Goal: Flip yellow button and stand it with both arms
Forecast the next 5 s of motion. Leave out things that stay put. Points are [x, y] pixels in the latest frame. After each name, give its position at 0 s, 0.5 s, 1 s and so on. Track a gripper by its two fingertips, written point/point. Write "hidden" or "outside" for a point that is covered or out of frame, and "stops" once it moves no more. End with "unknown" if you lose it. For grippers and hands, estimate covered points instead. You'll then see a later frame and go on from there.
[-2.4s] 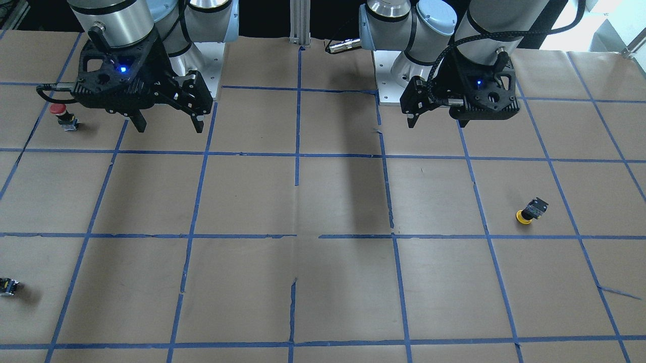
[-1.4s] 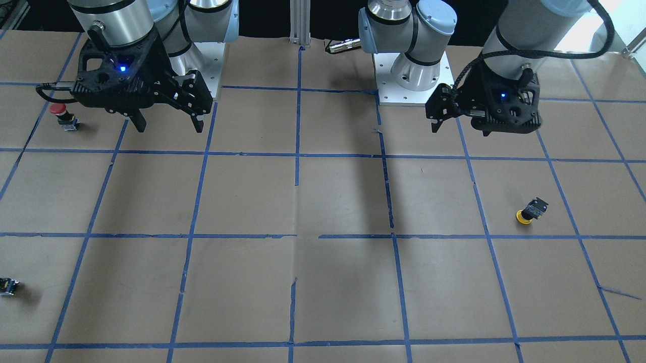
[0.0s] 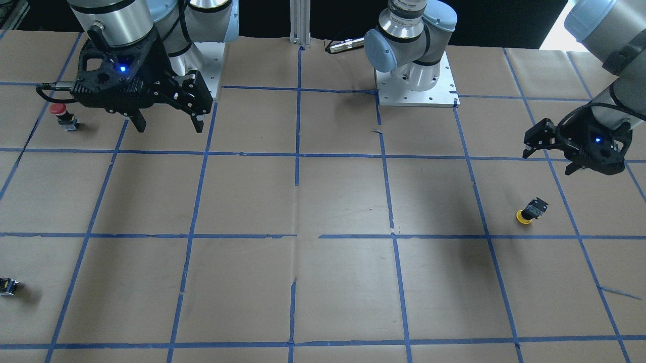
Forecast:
yellow push button with black body: [532, 211] [532, 211] [532, 211] [532, 211] [532, 211] [532, 211] [532, 211] [527, 208] [522, 206] [483, 187] [427, 161]
robot's left gripper: [563, 171]/[524, 156] [561, 178]/[524, 162] [561, 184]/[524, 168] [556, 190]/[521, 173] [566, 211]/[531, 193] [555, 215]/[521, 196] [549, 217]/[518, 199] [540, 214]/[524, 204] [538, 213]/[523, 204] [501, 188]/[489, 179] [441, 160]/[434, 150]
robot's right gripper: [198, 129]/[146, 128] [198, 129]/[146, 128] [198, 129]/[146, 128] [198, 129]/[146, 128] [198, 129]/[145, 128] [198, 129]/[145, 128] [198, 129]/[146, 128] [198, 129]/[146, 128] [193, 126]/[139, 125] [188, 115]/[132, 115] [189, 107]/[135, 109]

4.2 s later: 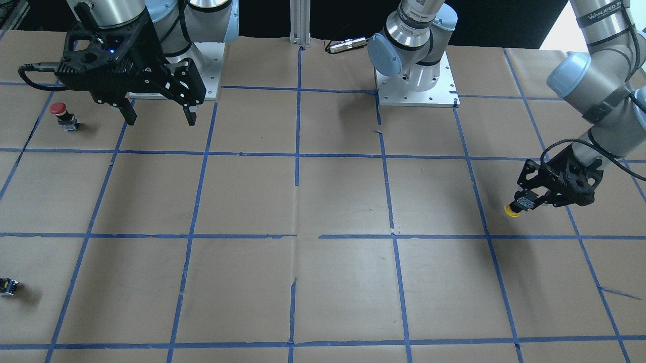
yellow push button with black body: [520, 205] [464, 178] [408, 152] [365, 131] [327, 113] [288, 95] [276, 86] [269, 78] stops
robot's left gripper: [529, 207]/[515, 198] [484, 177]/[474, 167] [417, 153]/[412, 142] [352, 130]/[349, 116] [313, 106]/[312, 91] [289, 97]/[289, 81] [286, 95]/[287, 79] [276, 86]/[278, 68] [269, 81]/[271, 62] [270, 82]/[271, 64] [274, 88]/[277, 52]
robot's right gripper: [191, 122]/[136, 122] [187, 111]/[130, 111] [189, 106]/[139, 110] [193, 80]/[169, 88] [221, 39]/[210, 48] [230, 21]/[223, 34] [216, 54]/[211, 65] [235, 65]/[227, 77] [245, 71]/[236, 82] [248, 75]/[243, 81] [248, 75]/[244, 80]

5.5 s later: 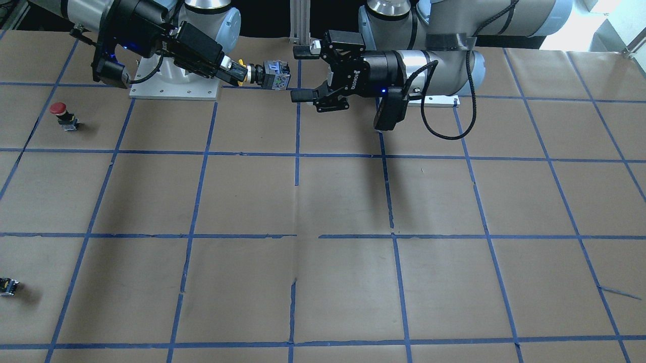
yellow push button with black body: [264, 74] [243, 94] [217, 95] [191, 93] [166, 98] [143, 110] [107, 128] [68, 148] [41, 163] [40, 168] [41, 174]
robot's left gripper: [290, 94]/[293, 54] [335, 108]/[330, 75] [389, 140]/[367, 119] [443, 158]/[407, 150] [451, 164]/[410, 162] [441, 164]/[398, 164] [427, 162]/[385, 163] [424, 163]/[382, 164] [429, 163]/[385, 164] [431, 162]/[387, 164] [437, 162]/[392, 163]
robot's right gripper: [245, 76]/[241, 81] [227, 92]/[219, 99] [220, 90]/[205, 99] [195, 83]/[181, 95] [173, 89]/[164, 103] [150, 98]/[144, 113] [107, 111]/[104, 126] [68, 133]/[70, 146] [36, 146]/[41, 157] [27, 164]/[33, 174] [35, 163]/[41, 173]

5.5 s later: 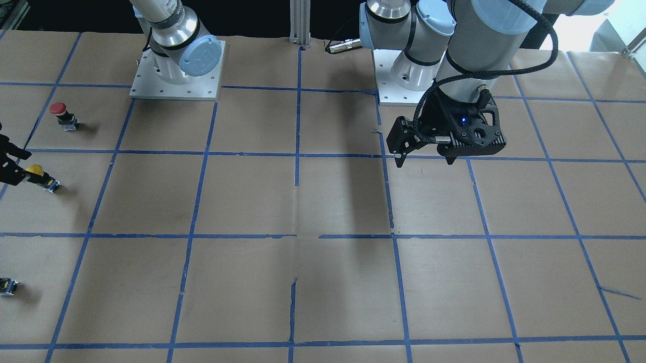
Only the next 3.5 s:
robot's left gripper: [445, 161]/[399, 164] [445, 161]/[400, 163] [445, 160]/[400, 162] [446, 160]/[400, 162] [447, 157]/[401, 160] [447, 157]/[401, 159] [444, 154]/[398, 156] [444, 144]/[398, 144]
robot's right gripper: [30, 157]/[39, 178] [23, 146]/[26, 177] [52, 131]/[44, 167] [116, 129]/[94, 167] [166, 136]/[122, 170] [175, 117]/[119, 135] [172, 97]/[116, 97] [174, 99]/[119, 97]

